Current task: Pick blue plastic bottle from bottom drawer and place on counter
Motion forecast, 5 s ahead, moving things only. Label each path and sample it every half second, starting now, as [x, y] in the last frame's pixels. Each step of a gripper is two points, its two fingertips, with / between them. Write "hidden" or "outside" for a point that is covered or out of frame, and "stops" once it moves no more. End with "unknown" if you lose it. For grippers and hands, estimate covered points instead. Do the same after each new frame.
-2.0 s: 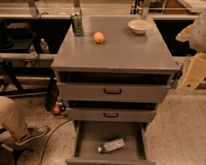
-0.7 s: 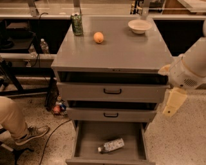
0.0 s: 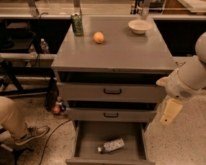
robot gripper: [156, 83]/[163, 123] [157, 88]/[164, 129] [150, 97]/[157, 135] [142, 107]/[149, 141] [139, 115]/[142, 147] [136, 121]/[138, 152] [135, 123]/[136, 154] [129, 127]/[129, 157] [121, 127]/[121, 156] [116, 128]/[115, 155] [115, 128]/[116, 155]

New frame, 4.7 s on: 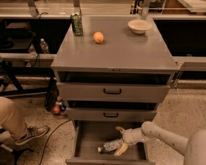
clear plastic bottle with blue-and-white label: [111, 146] [111, 146] [111, 146] [111, 146] [111, 146] [111, 146] [111, 146] [111, 146] [111, 146] [110, 145] [105, 145]
robot gripper: [116, 128]/[116, 155] [115, 128]/[116, 155] [114, 128]/[116, 155] [113, 128]/[116, 155] [112, 129]/[116, 154] [112, 129]/[117, 155] [112, 131]/[118, 157] [113, 133]/[119, 158] [114, 134]/[119, 158] [114, 136]/[118, 158] [114, 142]/[116, 153]

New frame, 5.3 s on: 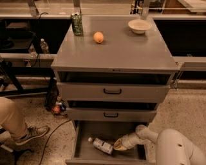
clear plastic bottle with blue-and-white label: [101, 145] [100, 151] [100, 152] stops
robot gripper: [114, 146]/[114, 149] [113, 144]/[114, 147] [110, 142]/[111, 146] [107, 138]/[109, 148] [105, 131]/[109, 157] [104, 132]/[108, 158] [103, 131]/[107, 158] [101, 130]/[105, 156] [101, 132]/[105, 158] [102, 133]/[105, 158] [102, 135]/[104, 159]

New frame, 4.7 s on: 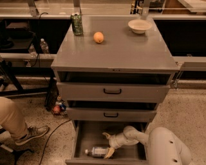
clear plastic bottle with blue-and-white label: [99, 152] [99, 153] [99, 151] [98, 148] [98, 147] [99, 144] [100, 142] [102, 140] [107, 140] [112, 138] [114, 137]
robot gripper: [102, 133]/[105, 159] [101, 136]/[104, 159] [100, 140]/[102, 156] [100, 142]/[101, 154] [100, 141]/[100, 152] [101, 139]/[102, 150] [101, 136]/[103, 147] [104, 135]/[105, 146] [109, 134]/[110, 146] [114, 132]/[115, 146] [116, 131]/[117, 145]

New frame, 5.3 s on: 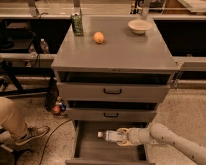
clear plastic bottle with blue-and-white label: [114, 136] [119, 131] [123, 121] [124, 120] [126, 117] [129, 114] [131, 113] [131, 103] [131, 90] [131, 89] [131, 83]
robot gripper: [117, 131]/[117, 144] [121, 126]/[122, 140] [126, 115]/[126, 130] [127, 114]/[127, 128] [130, 112]/[129, 126] [135, 108]/[133, 123] [136, 107]/[134, 122] [136, 98]/[134, 113] [137, 85]/[134, 100] [137, 83]/[134, 99] [137, 76]/[135, 93]

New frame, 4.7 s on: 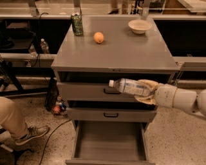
clear plastic bottle with blue-and-white label: [131, 87] [131, 81] [128, 73] [125, 65] [123, 56] [121, 50] [118, 45] [116, 42] [115, 41] [116, 41] [117, 43]
robot gripper: [137, 81]/[135, 97] [136, 74]/[135, 91] [133, 66]/[133, 83] [129, 56]/[130, 74] [126, 46]/[129, 65] [124, 39]/[127, 58] [122, 36]/[124, 53] [120, 34]/[120, 49] [119, 33]/[117, 48] [120, 34]/[117, 48] [121, 36]/[118, 48]

